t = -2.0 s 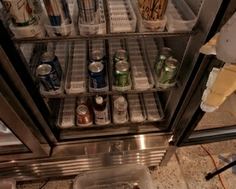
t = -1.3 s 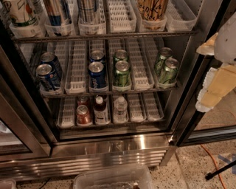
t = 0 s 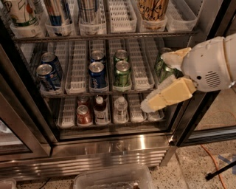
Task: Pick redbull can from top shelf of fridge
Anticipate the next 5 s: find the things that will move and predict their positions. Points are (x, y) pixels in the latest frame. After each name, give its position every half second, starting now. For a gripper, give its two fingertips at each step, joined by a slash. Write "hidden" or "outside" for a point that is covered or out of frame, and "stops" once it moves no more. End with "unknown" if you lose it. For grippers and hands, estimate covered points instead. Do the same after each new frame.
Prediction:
robot gripper: (143, 107)/(162, 56) (125, 110)/(153, 59) (114, 108)/(148, 59) (105, 104)/(145, 56) (97, 100)/(142, 54) (89, 94)/(140, 49) (82, 88)/(139, 44) (82, 83)/(138, 40) (83, 75)/(138, 34) (84, 67)/(138, 28) (86, 60)/(139, 22)

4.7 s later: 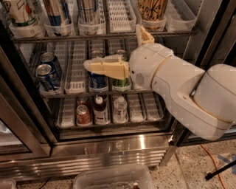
robot gripper: (85, 65)/(138, 25) (87, 58)/(139, 21) (89, 52)/(142, 17) (95, 45)/(138, 17) (107, 32)/(122, 23) (102, 32)/(121, 20) (94, 30)/(119, 14) (90, 27)/(115, 11) (84, 23)/(108, 8) (78, 19)/(102, 5) (75, 16)/(99, 3)

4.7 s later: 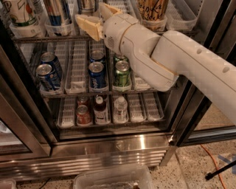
silver Red Bull can: (88, 15) (88, 14) (88, 14) (87, 13) (87, 13) (87, 13) (87, 13) (86, 9) (87, 5) (88, 2) (88, 1)
robot gripper: (76, 17)/(100, 4) (74, 16)/(99, 2) (72, 14)/(98, 1) (71, 13)/(97, 0) (73, 12)/(97, 1) (74, 11)/(97, 1) (74, 11)/(97, 1) (74, 8)/(97, 0) (74, 5)/(98, 0) (74, 3)/(98, 0) (74, 1)/(99, 0)

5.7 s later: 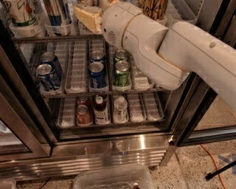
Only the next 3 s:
silver Red Bull can: (88, 3) (89, 7) (87, 9) (94, 22) (103, 38) (104, 55) (109, 67)
robot gripper: (74, 6)/(100, 0) (74, 14)/(101, 0) (72, 17)/(98, 1) (82, 35)/(107, 19) (91, 51)/(115, 35) (93, 69)/(116, 50) (100, 82)/(120, 62)

